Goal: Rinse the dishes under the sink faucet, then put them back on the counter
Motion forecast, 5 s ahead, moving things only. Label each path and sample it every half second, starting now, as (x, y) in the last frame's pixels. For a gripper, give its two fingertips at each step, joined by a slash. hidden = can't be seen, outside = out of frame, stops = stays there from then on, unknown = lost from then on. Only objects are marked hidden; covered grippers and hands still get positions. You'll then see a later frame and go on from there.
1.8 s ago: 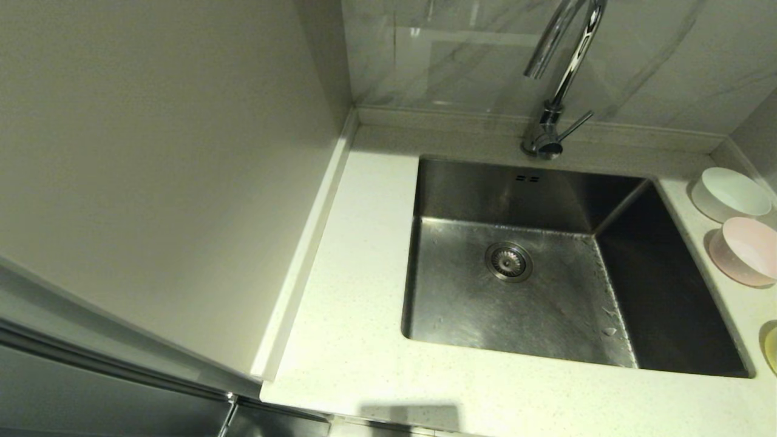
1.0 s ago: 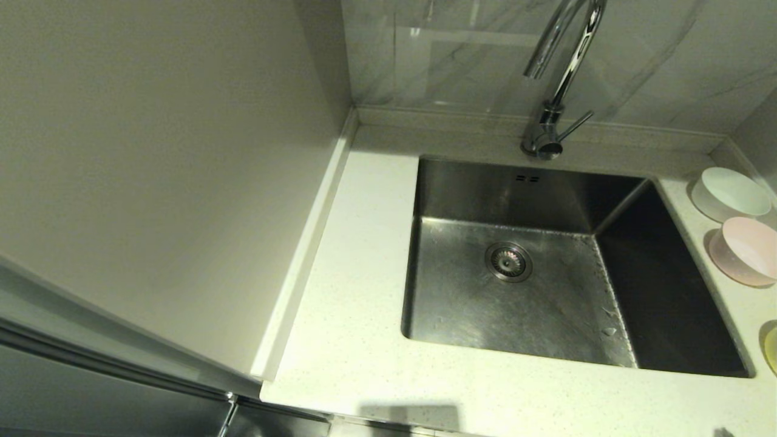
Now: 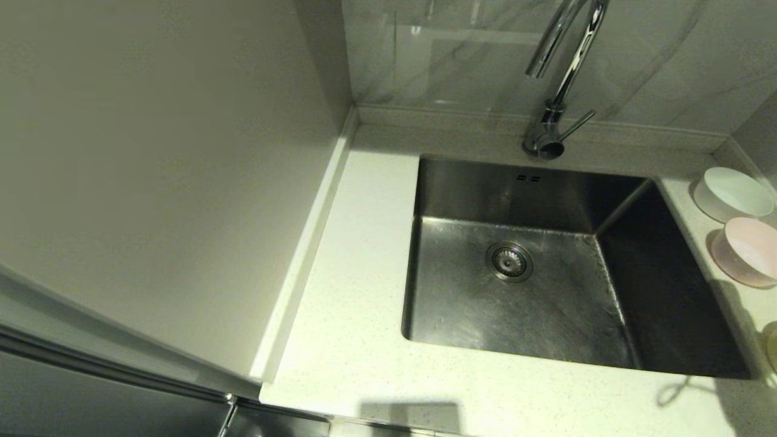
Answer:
robot's right gripper: outside outside outside outside outside outside outside outside outside (769, 331)/outside outside

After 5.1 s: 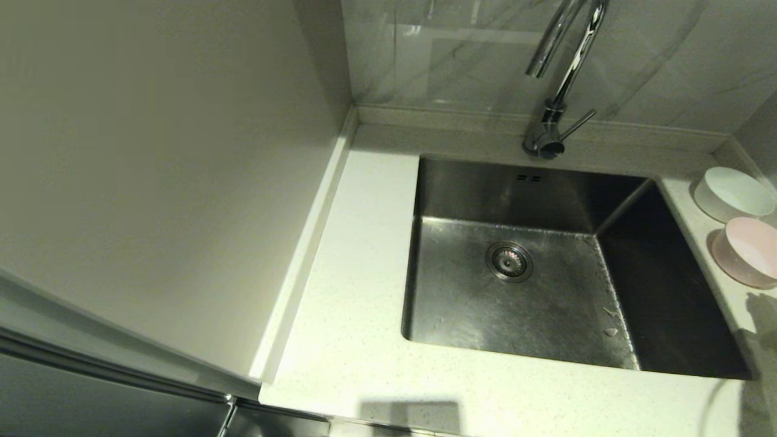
yellow bowl: hidden hidden (752, 346) (692, 322) (627, 302) (592, 301) (577, 303) (574, 305) (567, 306) stops
robot's right gripper: outside outside (722, 335)/(724, 335) (646, 313)/(647, 313) (587, 298)/(588, 298) (554, 293)/(555, 293) (545, 298)/(546, 298) (544, 300)/(545, 300) (541, 300)/(548, 300) (534, 297)/(567, 298) (564, 287)/(615, 290)

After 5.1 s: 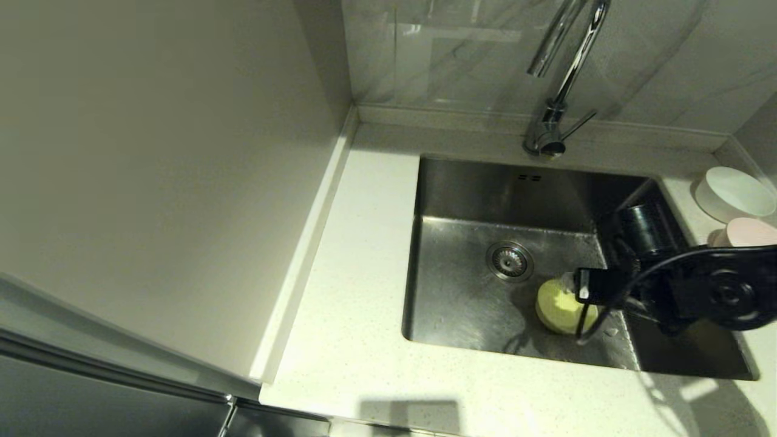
robot's right gripper: (572, 287)/(626, 291) (650, 324)/(730, 329) (661, 324)/(746, 331) (662, 324)/(749, 332) (661, 324)/(749, 331) (660, 323)/(747, 330) (657, 324)/(744, 331) (657, 322)/(744, 329) (621, 284)/(698, 285) (561, 256)/(623, 251) (627, 274)/(706, 260)

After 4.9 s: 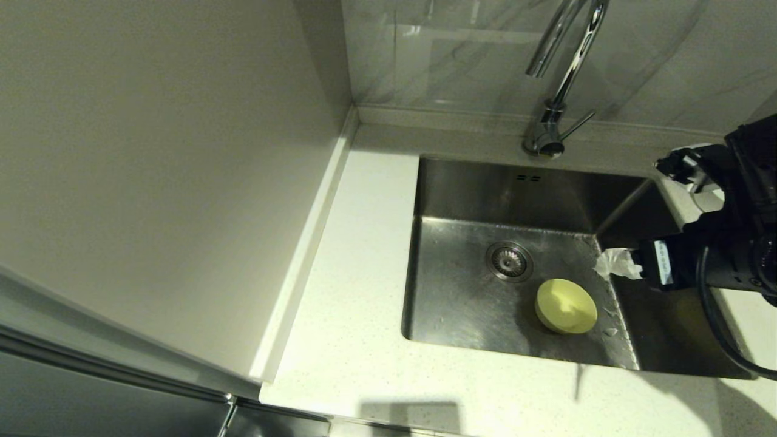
pink bowl: hidden (749, 252) (749, 252) (749, 252) (751, 252) (753, 253) (757, 263) (723, 262) (633, 255) (555, 247) (506, 237)
robot's right gripper: (602, 264)/(676, 252) (721, 282)/outside (722, 248)/outside (710, 243)/outside (708, 247)/outside (719, 250)/(764, 248) (732, 257)/(734, 257) (688, 261)/(690, 261) (609, 258)/(610, 258) (523, 260)/(524, 259) (482, 239)/(483, 238)

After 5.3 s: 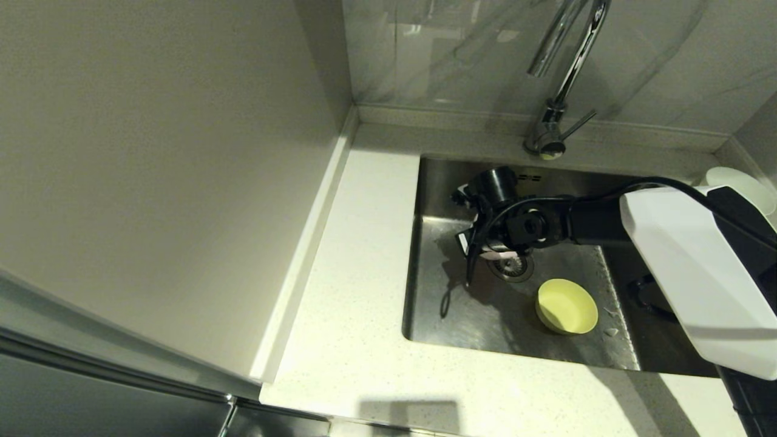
pink bowl: (495, 238) (496, 257) stops
pale green bowl: (734, 195) (734, 195) (734, 195) (734, 195) (734, 195) (734, 195) (734, 195) (738, 197) (736, 181) (703, 178) (660, 202)
robot's right gripper: (474, 243)/(475, 243) (479, 258)/(489, 254) (481, 247)/(509, 236) (593, 210)/(639, 198) (682, 165)/(684, 165) (707, 176)/(726, 174) (690, 188)/(738, 181) (696, 198)/(732, 193) (709, 177)/(710, 176) (661, 177)/(662, 176) (620, 208)/(621, 207)

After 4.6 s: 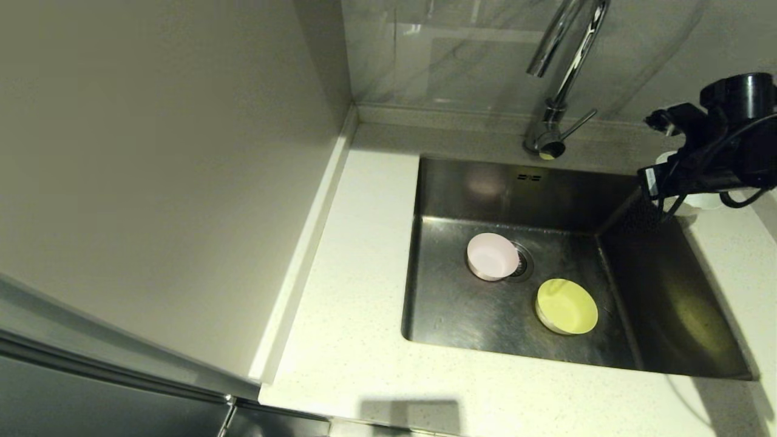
pale green bowl: (693, 180) (651, 208) (626, 233) (600, 248) (576, 243) (568, 246) (565, 247) stops
robot's right gripper: (650, 186)/(651, 185) (614, 212)/(616, 212) (588, 248)/(589, 248) (573, 252)/(574, 252) (549, 246)/(550, 246) (543, 250)/(547, 248) (537, 240)/(564, 232) (576, 201)/(618, 198) (609, 142)/(657, 151) (624, 78)/(669, 94) (619, 85)/(664, 101)

